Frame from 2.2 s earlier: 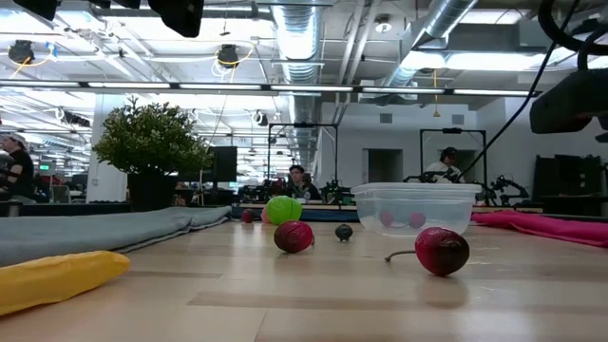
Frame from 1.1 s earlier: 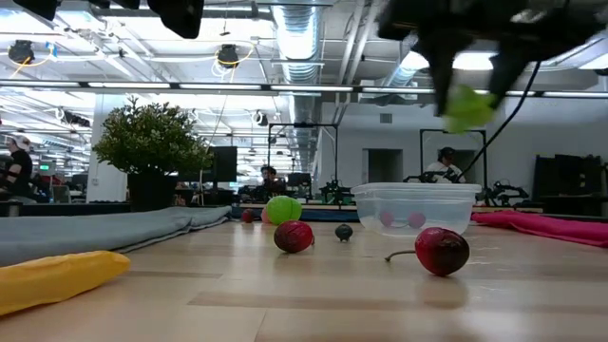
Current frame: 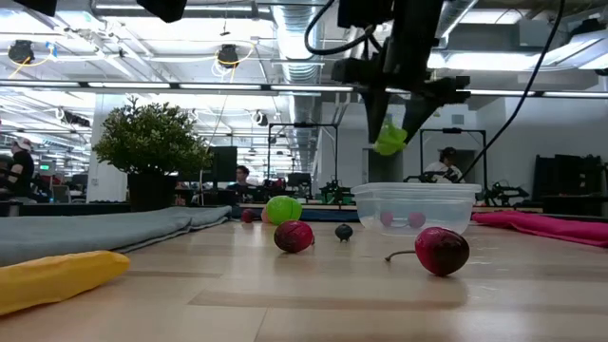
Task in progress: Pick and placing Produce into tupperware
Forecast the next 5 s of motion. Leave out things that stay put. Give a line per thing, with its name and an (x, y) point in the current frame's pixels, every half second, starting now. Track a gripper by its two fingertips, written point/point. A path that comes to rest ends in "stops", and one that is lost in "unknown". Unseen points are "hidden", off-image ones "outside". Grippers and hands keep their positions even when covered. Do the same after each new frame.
green toy vegetable: (389, 139) (397, 168) (401, 177) (403, 203) (403, 209) (404, 210) hidden hidden hidden hidden hidden
purple grape: (416, 219) (416, 219) (416, 219) (434, 221) (440, 222) (441, 223) hidden hidden hidden hidden hidden
robot's right gripper: (372, 144)/(400, 149) (379, 176)/(407, 181) (381, 186)/(410, 190) (370, 180)/(406, 187) (367, 144)/(392, 159) (338, 4)/(370, 82) (328, 118)/(379, 176) (340, 196)/(392, 213) (390, 233)/(432, 232) (385, 235)/(420, 235) (397, 248)/(427, 247)

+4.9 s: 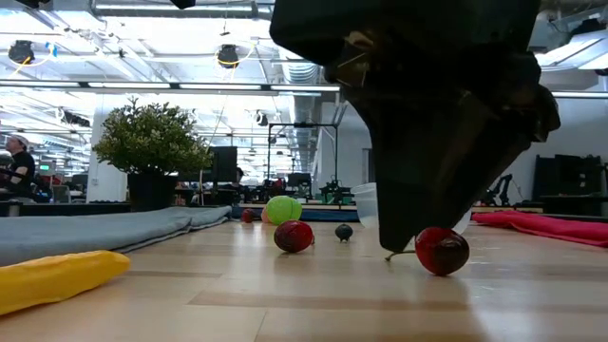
red cherry with stem: (441, 251) (447, 252) (480, 254) (484, 254) (459, 174) (417, 123) (411, 130) (430, 177) (448, 223) stops
robot's right gripper: (393, 247)/(426, 245) (402, 248)/(422, 247) (422, 283)/(432, 281) (431, 279)/(433, 279) (414, 181)/(414, 181) (389, 94)/(390, 94) (385, 137)/(386, 137) (409, 189)/(411, 188) (400, 188)/(410, 184) (342, 142)/(353, 143) (315, 121)/(334, 137)

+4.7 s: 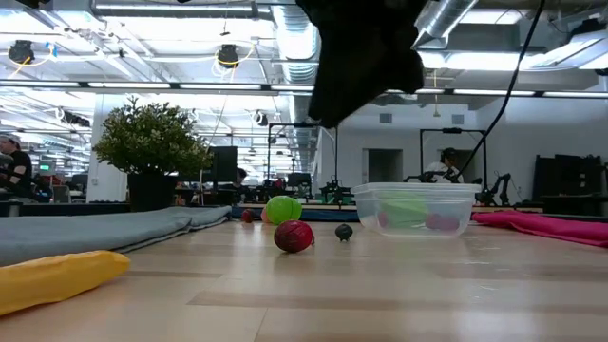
dark blueberry: (344, 232) (344, 232) (344, 232) (344, 232) (344, 232) (344, 232) (344, 232) (325, 231) (277, 229) (264, 230) (263, 230)
robot's left gripper: outside outside outside outside outside (170, 4)/outside outside outside outside outside outside
robot's right gripper: (313, 118)/(324, 127) (313, 124)/(337, 142) (320, 141)/(338, 153) (340, 209)/(354, 210) (332, 209)/(345, 210) (328, 209)/(343, 209) (332, 214)/(348, 215) (329, 236)/(346, 236) (311, 228)/(326, 227) (262, 202)/(281, 206) (252, 199)/(273, 206)

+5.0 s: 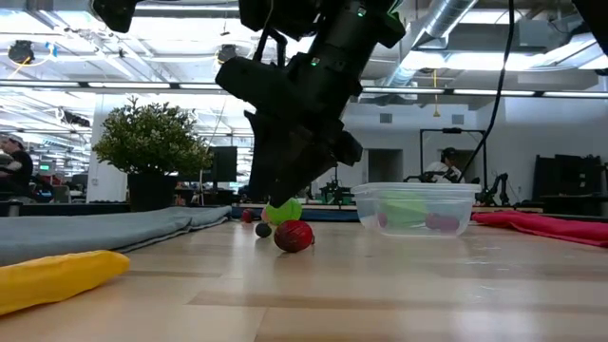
red cherry with stem: (294, 237) (294, 237) (294, 237) (294, 237) (294, 237) (306, 240) (353, 240) (355, 241) (363, 241) (383, 239) (395, 163)
dark blueberry: (263, 230) (276, 230) hidden hidden hidden hidden (296, 237) stops
robot's right gripper: (252, 199)/(273, 206) (251, 229)/(274, 234) (274, 223)/(293, 225) (270, 191)/(289, 198) (286, 207)/(307, 213) (276, 251)/(299, 251) (275, 229)/(298, 232) (324, 234)/(339, 232) (327, 258)/(341, 254) (346, 256)/(346, 256) (355, 162)/(355, 162)

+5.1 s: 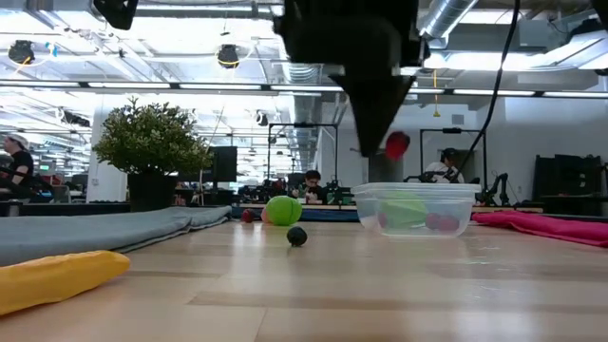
red cherry with stem: (396, 144) (389, 142) hidden hidden hidden (408, 90) (406, 163) (405, 221) stops
robot's right gripper: (369, 156)/(369, 156) (372, 148)/(372, 148) outside outside outside (390, 83)/(390, 84) (396, 176)/(398, 177) (372, 163)/(383, 169) (325, 40)/(333, 70) (271, 134)/(293, 148) (263, 174)/(290, 180)

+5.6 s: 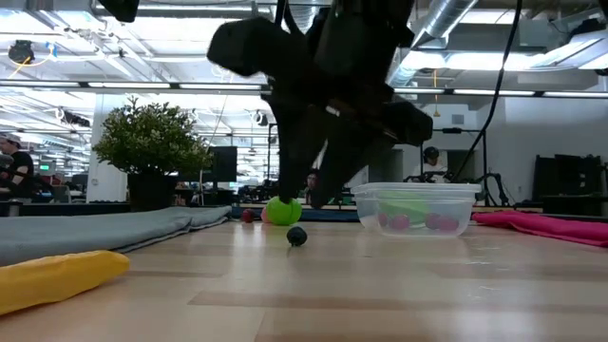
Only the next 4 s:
dark blueberry: (296, 237) (283, 236) (201, 231) (186, 229) stops
robot's left gripper: outside outside outside outside outside (184, 5)/outside (175, 89)/(169, 77) (176, 149)/(163, 137) (201, 208)/(190, 202)
robot's right gripper: (284, 198)/(314, 204) (285, 223)/(316, 228) (272, 233)/(301, 237) (260, 212)/(275, 212) outside outside outside outside outside

